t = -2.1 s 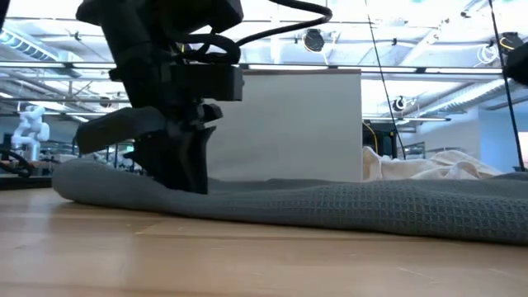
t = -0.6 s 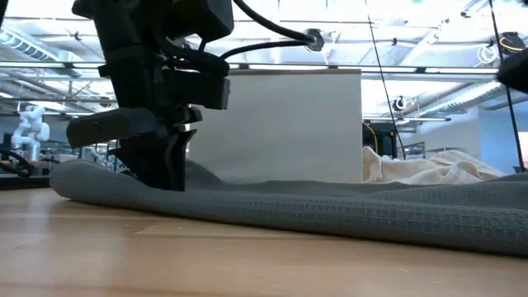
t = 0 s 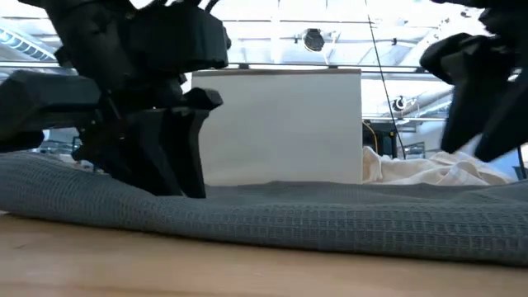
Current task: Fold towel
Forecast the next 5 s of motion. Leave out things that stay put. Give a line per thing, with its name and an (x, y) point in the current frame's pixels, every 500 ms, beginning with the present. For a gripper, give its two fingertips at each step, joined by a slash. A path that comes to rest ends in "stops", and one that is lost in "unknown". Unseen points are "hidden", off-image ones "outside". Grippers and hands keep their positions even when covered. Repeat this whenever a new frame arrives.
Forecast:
gray waffle-weave towel: (276, 217) (276, 214) (271, 200) (264, 200) (264, 200) (264, 200) (264, 200) (264, 200) (264, 201) (266, 202) (269, 202)
robot's left gripper: (196, 206)/(175, 220) (162, 208)/(141, 223) (171, 199)/(157, 214) (155, 198)/(140, 213) (190, 132)/(182, 141) (148, 107)/(136, 112) (71, 138)/(58, 136) outside (19, 183)/(15, 174) outside outside
robot's right gripper: (478, 157)/(447, 150) (450, 213)/(431, 203) (396, 216)/(385, 205) (415, 176)/(399, 170) (412, 90)/(390, 102) (306, 105)/(298, 114) (215, 134)/(219, 133) (168, 142)/(175, 141) (191, 222)/(191, 212) (263, 223)/(250, 215) (125, 91)/(137, 98)

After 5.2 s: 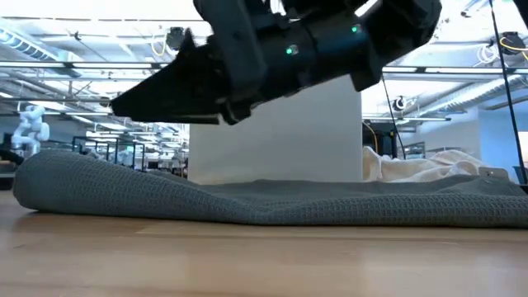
robot's left gripper: outside outside outside outside outside outside (46, 146)/(46, 118) (49, 156)/(35, 156) (75, 162)/(49, 178) (76, 190)/(61, 199) (58, 193)/(57, 193)
robot's right gripper: (120, 114)/(133, 118) (120, 216)/(134, 208) (104, 148)/(118, 145) (98, 176)/(113, 168) (104, 214)/(116, 204) (109, 177)/(109, 177) (108, 150)/(108, 150) (115, 164)/(115, 164) (114, 163)/(114, 163) (105, 158)/(105, 158) (152, 138)/(157, 122)

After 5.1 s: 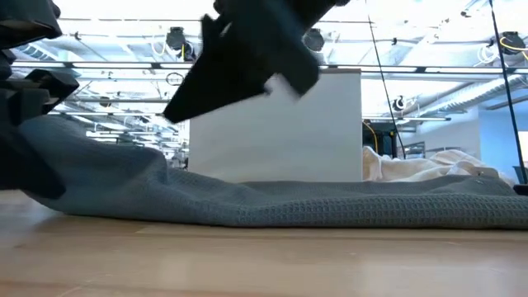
gray waffle-weave towel: (266, 195) (275, 192) (285, 189) (295, 189) (301, 186) (301, 180) (301, 176) (296, 178) (287, 192) (285, 208) (286, 209)
robot's left gripper: (53, 193)/(52, 193) (55, 168)/(55, 169) (165, 94)/(165, 94) (176, 100)/(176, 101) (191, 92)/(190, 92) (227, 77)/(226, 77) (238, 79)/(238, 80) (253, 80)/(253, 80) (279, 169)/(278, 169) (275, 223)/(273, 224) (321, 158)/(296, 190)
robot's right gripper: (174, 120)/(180, 105) (208, 203)/(212, 191) (153, 206)/(162, 196) (224, 124)/(226, 118) (313, 174)/(312, 165) (305, 217)/(306, 203) (336, 189)/(334, 177) (391, 191)/(388, 179) (353, 212)/(351, 201) (347, 196)/(344, 180) (369, 199)/(363, 176)

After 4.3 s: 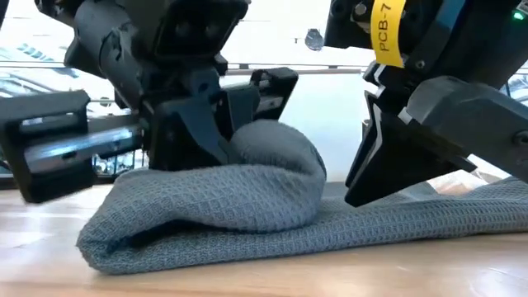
gray waffle-weave towel: (285, 208) (286, 209) (287, 209) (285, 209) (281, 206) (262, 207) (235, 210) stops
robot's left gripper: (275, 221)/(274, 222) (298, 201)/(273, 224) (315, 87)/(299, 117) (214, 184)/(185, 209) (226, 207)/(193, 235) (178, 241)/(115, 273) (140, 257)/outside (150, 252)/(59, 294) (161, 246)/(76, 288) (165, 243)/(82, 286) (166, 242)/(85, 284)
robot's right gripper: (352, 198)/(351, 185) (352, 200)/(348, 178) (398, 174)/(390, 154) (386, 186)/(382, 165) (290, 210)/(293, 193) (366, 199)/(352, 186) (304, 162)/(291, 150) (242, 185)/(235, 171) (198, 178)/(196, 166) (183, 189)/(185, 176) (193, 153)/(194, 151)

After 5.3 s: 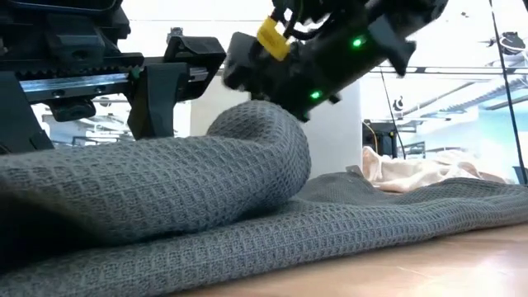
gray waffle-weave towel: (234, 210) (237, 210) (239, 212) (239, 214) (239, 214) (238, 217) (234, 217) (232, 219) (240, 221) (257, 221) (255, 222)
robot's left gripper: (165, 242)/(83, 285) (207, 143)/(149, 172) (237, 146)/(190, 170) (269, 171)/(236, 197) (307, 154)/(283, 178) (313, 179)/(290, 207) (304, 188)/(267, 218) (302, 190)/(247, 225) (329, 163)/(291, 196) (313, 185)/(271, 221) (309, 77)/(281, 102)
robot's right gripper: (235, 134)/(235, 132) (278, 131)/(272, 129) (295, 119)/(277, 129) (386, 185)/(362, 187) (359, 100)/(334, 112) (329, 128)/(313, 132) (500, 196)/(467, 187) outside/(523, 230) (515, 198)/(514, 198) outside outside

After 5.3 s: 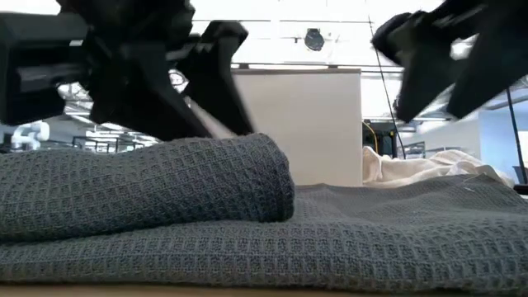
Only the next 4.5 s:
gray waffle-weave towel: (254, 223) (254, 223) (260, 220) (285, 210) (285, 210) (285, 210) (285, 212) (278, 204) (262, 196) (252, 191)
robot's left gripper: (254, 140)/(226, 162) (204, 172)/(174, 192) (213, 196)/(184, 210) (239, 192)/(219, 206) (230, 166)/(202, 177) (251, 154)/(213, 161) (235, 205)/(188, 221) (229, 208)/(174, 223) (251, 142)/(207, 153) (161, 146)/(119, 158)
robot's right gripper: (450, 117)/(403, 121) (358, 158)/(337, 158) (372, 206)/(352, 202) (378, 210)/(362, 204) outside/(501, 144) outside outside outside (328, 61)/(328, 61) (287, 100)/(287, 100)

